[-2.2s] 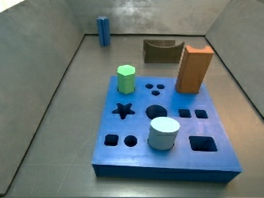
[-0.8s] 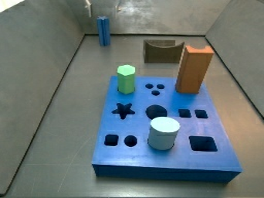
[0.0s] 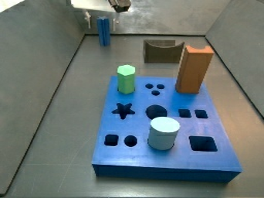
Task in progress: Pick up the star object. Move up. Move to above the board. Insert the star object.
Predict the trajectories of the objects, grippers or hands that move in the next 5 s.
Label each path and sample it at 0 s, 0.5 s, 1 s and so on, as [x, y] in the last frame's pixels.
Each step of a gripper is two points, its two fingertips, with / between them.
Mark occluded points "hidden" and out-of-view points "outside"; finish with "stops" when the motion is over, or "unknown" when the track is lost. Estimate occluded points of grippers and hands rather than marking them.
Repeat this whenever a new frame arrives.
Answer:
blue star peg: [104, 31] [103, 31] [102, 31] [103, 27] [103, 19] [107, 7] [111, 1] hidden hidden hidden hidden
gripper: [114, 30]/[93, 28] [108, 31]/[99, 30] [108, 31]/[99, 30] [109, 30]/[100, 30] [108, 19]/[99, 19] [114, 6]/[103, 6] outside outside outside outside outside

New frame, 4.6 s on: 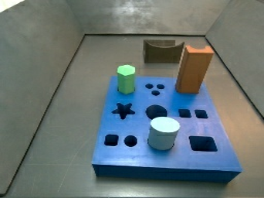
blue star peg: hidden hidden hidden hidden [118, 0] [114, 27] [119, 58] [121, 76] [122, 85] [123, 90] [126, 91]
gripper: outside outside outside outside outside [131, 25]/[104, 23] [128, 63]/[105, 60] [142, 87]/[123, 82] [139, 91]/[120, 86] [131, 95]/[112, 90] [139, 96]/[121, 89]

